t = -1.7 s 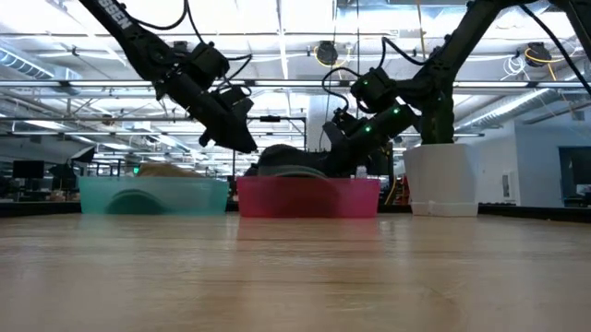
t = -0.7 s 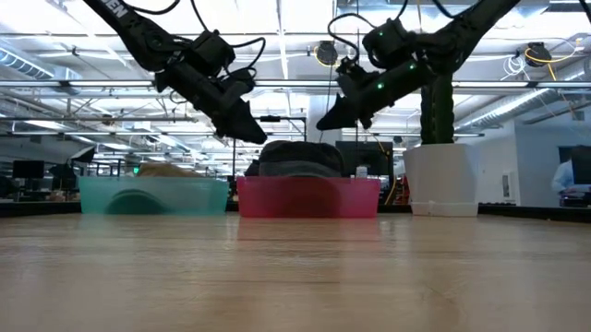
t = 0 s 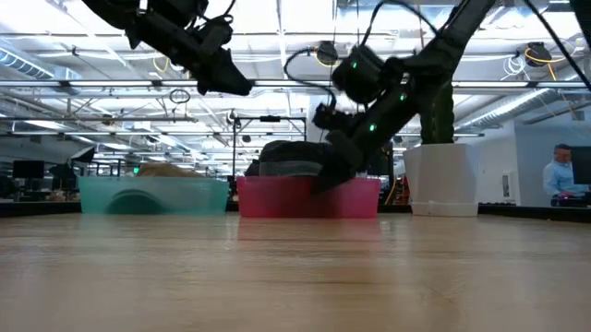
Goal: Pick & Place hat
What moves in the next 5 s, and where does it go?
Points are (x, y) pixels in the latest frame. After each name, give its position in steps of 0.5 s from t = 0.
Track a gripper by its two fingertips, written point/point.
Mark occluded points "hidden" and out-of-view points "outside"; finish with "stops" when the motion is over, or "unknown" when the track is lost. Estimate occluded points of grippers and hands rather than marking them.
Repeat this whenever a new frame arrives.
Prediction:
robot's left gripper: (251, 93)/(253, 89) (247, 94)/(249, 91) (246, 94)/(249, 91) (245, 97)/(246, 93) (252, 138)/(251, 136) (257, 185)/(257, 187) (259, 184)/(260, 187) (247, 172)/(248, 174) (240, 170)/(241, 172) (244, 87)/(245, 82) (227, 53)/(225, 44)
robot's right gripper: (313, 193)/(313, 193) (304, 193)/(304, 193) (299, 184)/(299, 184) (297, 185)/(297, 185) (318, 178)/(318, 178) (333, 187)/(333, 187) (357, 211)/(357, 211) (357, 198)/(357, 198) (350, 196)/(350, 196) (357, 149)/(357, 149) (428, 147)/(428, 147)

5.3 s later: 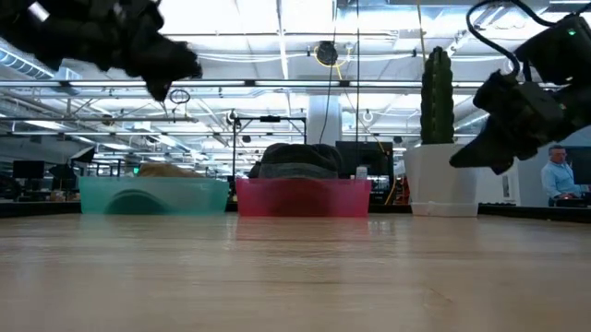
robot's left gripper: (206, 66)/(202, 56) (170, 83)/(163, 74) (163, 92)/(155, 83) (156, 87)/(149, 78) (146, 84)/(138, 75) (142, 82)/(134, 72) (141, 81)/(133, 72) (139, 84)/(130, 75) (142, 84)/(133, 75) stops
robot's right gripper: (450, 155)/(450, 155) (455, 150)/(455, 150) (445, 138)/(445, 138) (451, 137)/(451, 137) (454, 120)/(454, 120) (460, 107)/(460, 107) stops

